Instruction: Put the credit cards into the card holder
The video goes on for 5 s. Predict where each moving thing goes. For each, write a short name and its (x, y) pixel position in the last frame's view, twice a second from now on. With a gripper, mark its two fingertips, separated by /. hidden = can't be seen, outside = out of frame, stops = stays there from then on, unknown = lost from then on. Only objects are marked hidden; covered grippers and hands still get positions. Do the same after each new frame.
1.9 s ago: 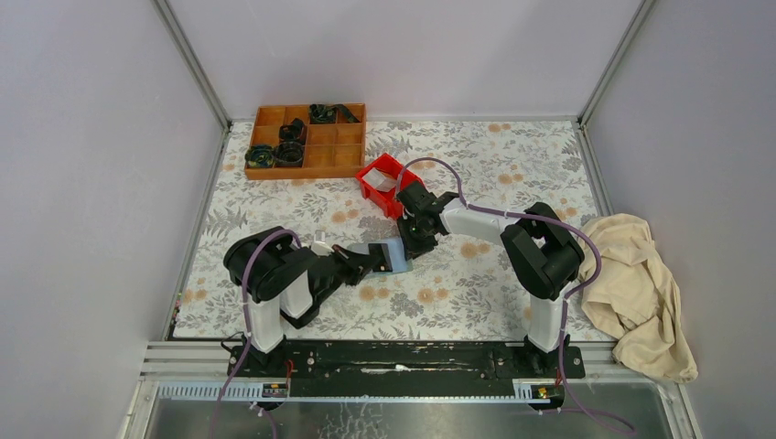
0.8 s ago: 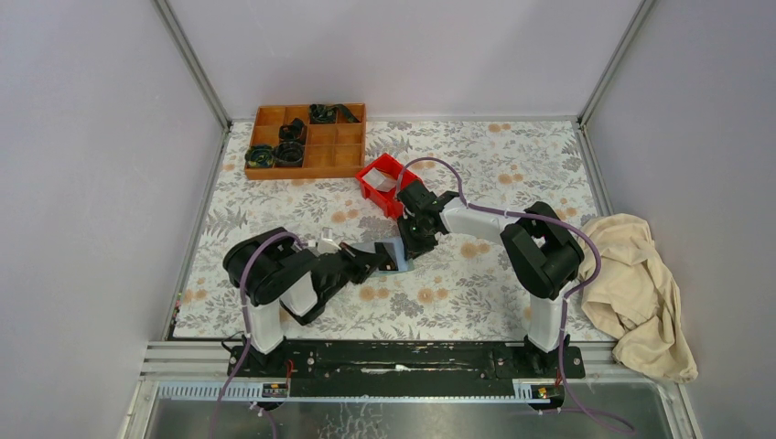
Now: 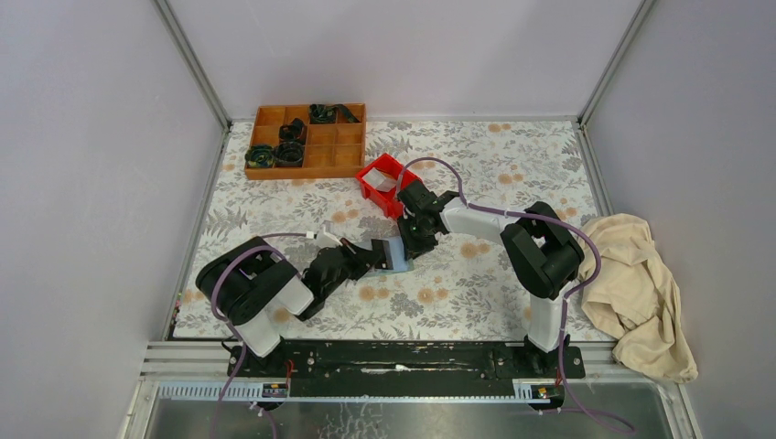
robot's left gripper: (379, 252)/(379, 252) (381, 252)/(381, 252) (385, 251)/(385, 251) (379, 257)/(386, 252) (370, 260)/(380, 253) (368, 260)/(379, 253) (367, 260)/(379, 253) (368, 259)/(380, 252) (368, 259)/(382, 251) (366, 257)/(383, 249) (361, 261)/(379, 252)
robot's right gripper: (407, 258)/(412, 257) (407, 258)/(412, 257) (407, 258)/(412, 257) (407, 258)/(412, 257) (407, 258)/(412, 257) (407, 258)/(412, 257) (398, 259)/(404, 257) (393, 258)/(398, 257) stops

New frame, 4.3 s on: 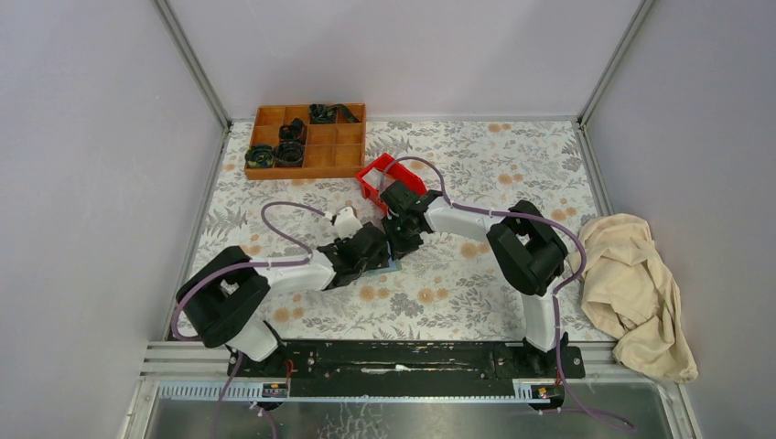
robot's left gripper: (367, 258)/(383, 249) (364, 259)/(381, 250) (346, 264)/(364, 256) (353, 263)/(353, 263) (359, 258)/(359, 258) (364, 255)/(364, 255) (366, 254)/(366, 254) (367, 254)/(367, 254) (369, 257)/(369, 257) (353, 252)/(362, 248) (333, 231)/(356, 214)
robot's right gripper: (394, 258)/(398, 257) (394, 258)/(398, 257) (392, 258)/(396, 257) (392, 258)/(396, 257) (392, 258)/(396, 257) (392, 258)/(396, 257) (392, 258)/(396, 257) (391, 258)/(396, 257) (391, 257)/(398, 255) (371, 212)/(386, 207) (375, 175)/(393, 171)

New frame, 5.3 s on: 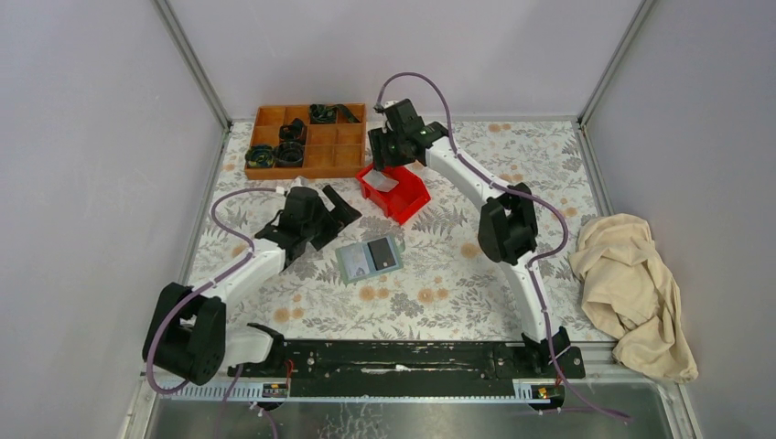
orange credit card: hidden hidden hidden hidden hidden hidden (402, 176) (409, 186) (405, 211) (394, 237) (387, 240)
robot's left gripper: (338, 232)/(359, 214) (345, 221)/(365, 201) (354, 215)/(373, 196) (354, 212)/(374, 194) (354, 212)/(374, 194) (351, 215)/(370, 196) (343, 213)/(365, 195) (362, 200)/(380, 190) (380, 209)/(393, 206) (382, 227)/(389, 227) (386, 233)/(387, 233)
robot's right gripper: (375, 167)/(392, 162) (373, 175)/(389, 172) (372, 175)/(385, 173) (374, 172)/(383, 170) (375, 170)/(381, 169) (379, 168)/(381, 168) (406, 168)/(406, 168) (412, 166)/(412, 166) (412, 212)/(412, 212) (402, 223)/(402, 223) (395, 226)/(395, 226)

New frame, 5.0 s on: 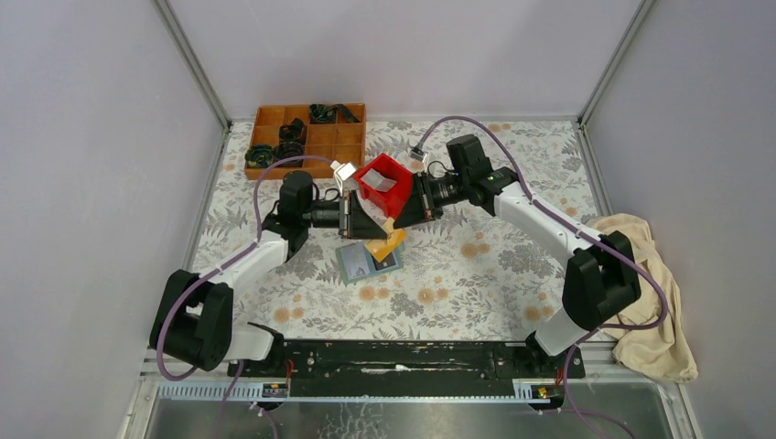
orange credit card: (387, 240) (384, 234) (380, 226) (376, 219) (377, 218) (375, 220) (375, 221) (377, 231) (377, 249) stops
robot's left gripper: (386, 234)/(387, 233) (387, 233)/(387, 233) (376, 219)/(376, 219) (373, 212)/(373, 212) (376, 211)/(376, 211) (374, 214)/(374, 214) (359, 229)/(366, 218) (338, 252)/(348, 242) (335, 264)/(345, 255) (338, 267)/(345, 261) (341, 265)/(346, 261)
robot's right gripper: (395, 225)/(395, 225) (396, 220)/(402, 221) (403, 218)/(411, 219) (395, 215)/(401, 218) (385, 220)/(390, 223) (379, 221)/(379, 221) (376, 217)/(376, 217) (383, 231)/(383, 231) (380, 250)/(380, 250) stops

